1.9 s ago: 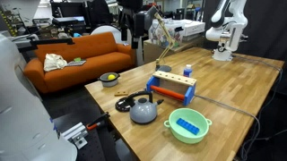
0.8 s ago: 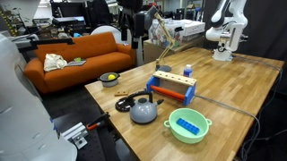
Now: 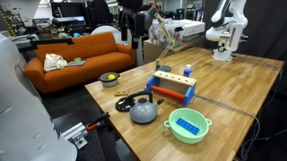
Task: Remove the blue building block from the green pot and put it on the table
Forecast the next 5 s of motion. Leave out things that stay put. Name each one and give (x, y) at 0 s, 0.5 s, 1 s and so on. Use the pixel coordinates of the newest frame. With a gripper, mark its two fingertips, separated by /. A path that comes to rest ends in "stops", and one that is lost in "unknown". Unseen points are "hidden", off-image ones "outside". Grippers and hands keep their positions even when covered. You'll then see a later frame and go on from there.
gripper: (134, 48)/(125, 41) (151, 56)/(143, 46) (157, 59)/(150, 50) (159, 60)/(154, 51) (172, 74)/(174, 63) (179, 81)/(183, 69) (180, 88)/(186, 76) (185, 107)/(193, 97) (186, 111)/(195, 101) (182, 115)/(192, 106) (180, 123)/(191, 115)

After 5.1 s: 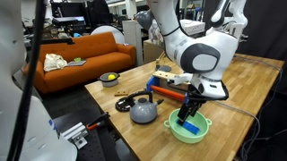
blue building block: (188, 126) (190, 125) (191, 124) (189, 123) (192, 122) (195, 109) (184, 100) (172, 92) (165, 86) (159, 78) (151, 77)
gripper: (181, 124)/(191, 116) (185, 131)/(195, 124) (188, 131)/(196, 125) (191, 130)/(195, 127) (194, 128)/(199, 126) (198, 115)/(202, 112) (185, 99)/(189, 96) (175, 93)/(177, 89) (171, 91)/(173, 87) (165, 80)/(166, 77) (156, 80)/(157, 77)

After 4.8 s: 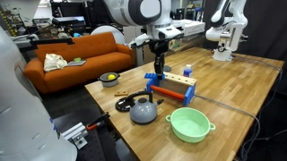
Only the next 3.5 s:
blue building block: (155, 76) (148, 79) (147, 81) (147, 82) (148, 87) (149, 91) (149, 98) (151, 99)
gripper: (160, 79)/(161, 76) (153, 82)/(153, 79) (152, 84)/(152, 81) (152, 85)/(152, 82) (152, 92)/(154, 89) (152, 95)/(154, 92) (151, 97)/(154, 93) (152, 94)/(157, 87)

